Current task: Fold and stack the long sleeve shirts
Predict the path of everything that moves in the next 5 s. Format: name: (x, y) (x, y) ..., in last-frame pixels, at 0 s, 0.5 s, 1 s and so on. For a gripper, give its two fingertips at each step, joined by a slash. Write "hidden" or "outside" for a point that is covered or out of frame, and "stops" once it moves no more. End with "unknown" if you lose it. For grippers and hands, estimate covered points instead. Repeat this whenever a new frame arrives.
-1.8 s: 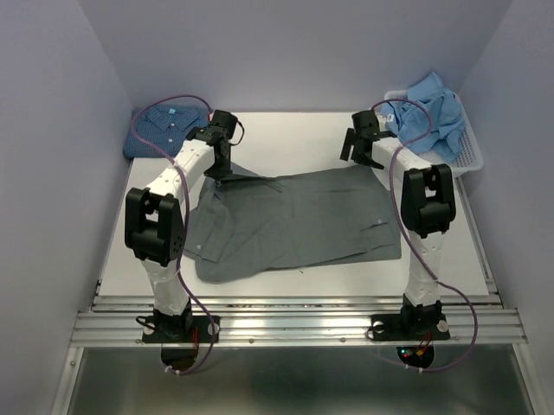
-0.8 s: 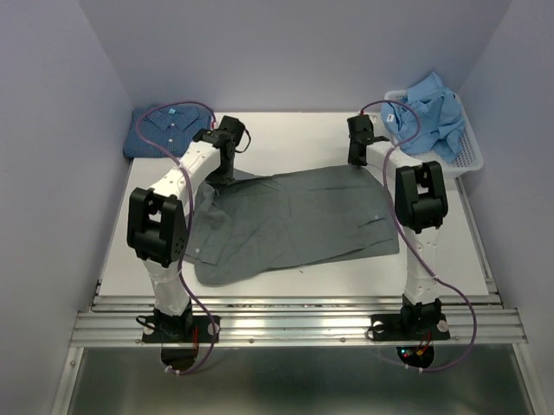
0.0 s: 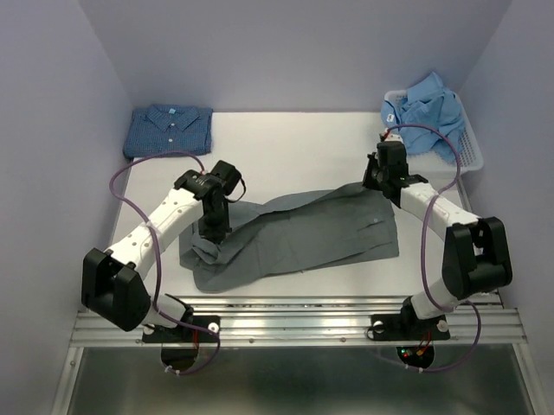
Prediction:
gray long sleeve shirt: (290, 234) (288, 240) (288, 240) (287, 240) (287, 240) (288, 227) (290, 211) (292, 203) stops
robot's left gripper: (218, 242)/(218, 242) (229, 265)/(229, 265) (223, 271)/(249, 268) (233, 226)/(262, 223) (229, 223)/(256, 216) (228, 213)/(252, 204) (244, 178)/(266, 169) (218, 167)/(242, 156) (177, 229)/(196, 208) (195, 215)/(206, 200) (199, 203)/(199, 203)
robot's right gripper: (367, 178)/(367, 178) (375, 194)/(375, 194) (369, 203)/(380, 206) (360, 196)/(388, 202) (340, 198)/(365, 202) (334, 174)/(358, 177) (350, 170)/(373, 177) (348, 159)/(374, 161) (342, 170)/(369, 171) (346, 172)/(374, 172) (349, 170)/(378, 171)

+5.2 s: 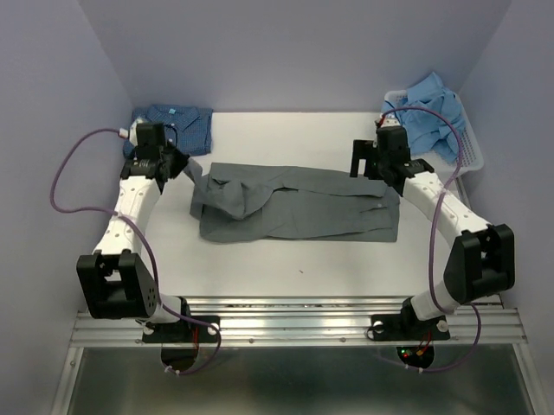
robot's left gripper: (185, 159)/(185, 159) (239, 127)/(239, 127) (321, 140)/(321, 140) (360, 151)/(360, 151) (360, 160)/(360, 160) (367, 174)/(367, 174) (339, 174)/(365, 184) (220, 151)/(246, 143) (228, 155)/(253, 153) (238, 145)/(257, 152) (239, 157)/(255, 162)
robot's right gripper: (354, 168)/(383, 170) (366, 171)/(397, 174) (378, 166)/(410, 173) (384, 167)/(415, 175) (384, 167)/(416, 176) (384, 167)/(415, 176) (383, 168)/(414, 176) (357, 189)/(385, 194) (359, 195)/(388, 199) stops

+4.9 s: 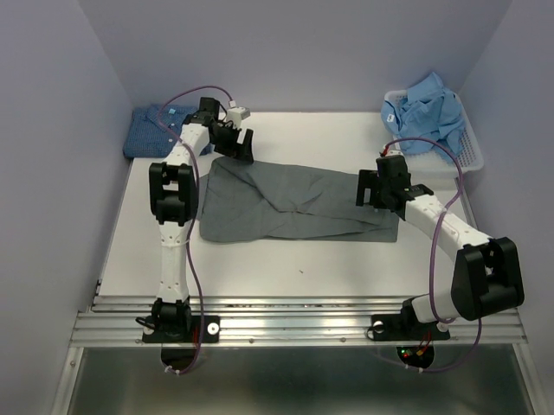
gray long sleeve shirt: (289, 202) (289, 203) (289, 203) (289, 203) (289, 204) (288, 203) (286, 204) (283, 208) (289, 209) (295, 211) (296, 216)
robot's left gripper: (237, 156)/(254, 161) (241, 164)/(255, 167) (244, 156)/(247, 157) (234, 146)/(249, 151) (239, 162)/(246, 165) (242, 167)/(242, 167) (232, 172)/(232, 172) (198, 157)/(221, 159) (223, 161)/(247, 158) (252, 179)/(272, 173) (311, 156)/(328, 153)
robot's right gripper: (361, 198)/(390, 200) (362, 198)/(391, 200) (362, 199)/(392, 201) (362, 199)/(391, 201) (362, 199)/(391, 201) (360, 200)/(389, 202) (362, 207)/(390, 209) (359, 187)/(388, 191) (341, 186)/(367, 187) (337, 197)/(362, 200) (313, 268)/(335, 266)

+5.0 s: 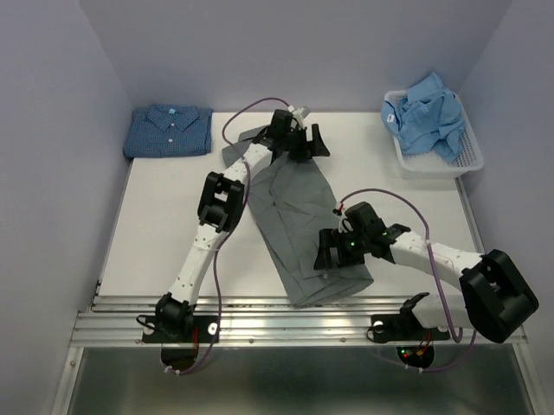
gray long sleeve shirt: (296, 216) (295, 215) (294, 214) (293, 214) (293, 214) (293, 213) (288, 192) (283, 179) stops
robot's left gripper: (311, 156)/(328, 153) (313, 149)/(328, 143) (281, 194)/(304, 195) (262, 296)/(286, 289) (274, 303)/(289, 299) (287, 297)/(287, 297) (292, 264)/(292, 264) (269, 201)/(269, 201) (259, 196)/(259, 196) (241, 191)/(261, 177) (271, 213)/(292, 201)
robot's right gripper: (313, 268)/(334, 266) (307, 269)/(328, 263) (342, 260)/(369, 266) (340, 279)/(367, 288) (340, 283)/(366, 292) (342, 285)/(357, 290) (340, 240)/(340, 240) (319, 172)/(319, 172) (306, 169)/(308, 169) (299, 165)/(324, 164) (284, 176)/(304, 175)

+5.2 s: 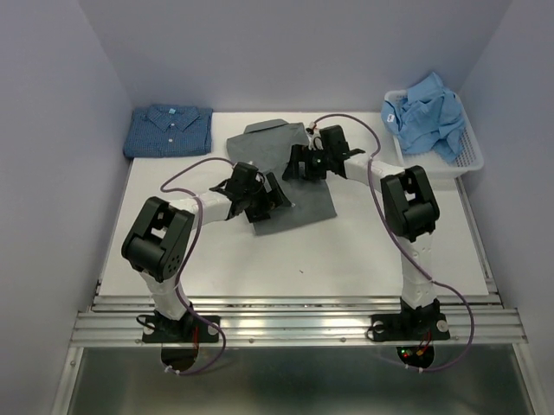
gray long sleeve shirt: (282, 176) (292, 193) (298, 207) (297, 207) (294, 207) (288, 209) (285, 209) (285, 205) (287, 203) (292, 202) (295, 201)
robot's left gripper: (269, 215)/(289, 203) (248, 206)/(268, 194) (229, 205)/(252, 192) (241, 249)/(260, 233) (254, 240)/(254, 240) (253, 217)/(253, 217) (257, 203)/(257, 203) (268, 193)/(268, 193) (302, 182)/(302, 182) (316, 181)/(316, 181) (308, 166)/(331, 161)
robot's right gripper: (283, 178)/(302, 179) (287, 218)/(306, 218) (291, 219)/(313, 216) (293, 200)/(317, 195) (296, 200)/(298, 199) (273, 231)/(274, 231) (297, 196)/(300, 196) (330, 197)/(331, 197) (329, 195)/(330, 195) (328, 194)/(329, 194) (338, 178)/(357, 179)

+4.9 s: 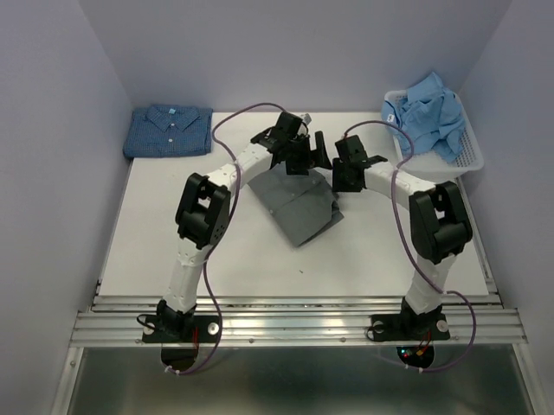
gray long sleeve shirt: (295, 201) (295, 201) (298, 203) (316, 208) (316, 208) (316, 208) (315, 208) (312, 207) (293, 202) (264, 176) (192, 154)
robot's left gripper: (309, 172)/(332, 167) (277, 161)/(300, 154) (272, 195)/(293, 187) (276, 218)/(297, 208) (203, 206)/(222, 186) (198, 227)/(217, 207) (212, 223)/(230, 205) (242, 227)/(257, 210) (269, 225)/(282, 207) (276, 198)/(277, 197) (204, 164)/(206, 164)
robot's right gripper: (337, 189)/(347, 189) (310, 177)/(333, 175) (308, 201)/(330, 204) (311, 188)/(332, 184) (268, 238)/(288, 218) (272, 221)/(295, 204) (279, 244)/(295, 230) (285, 232)/(286, 231) (272, 230)/(273, 229) (261, 233)/(282, 213) (310, 214)/(339, 201)

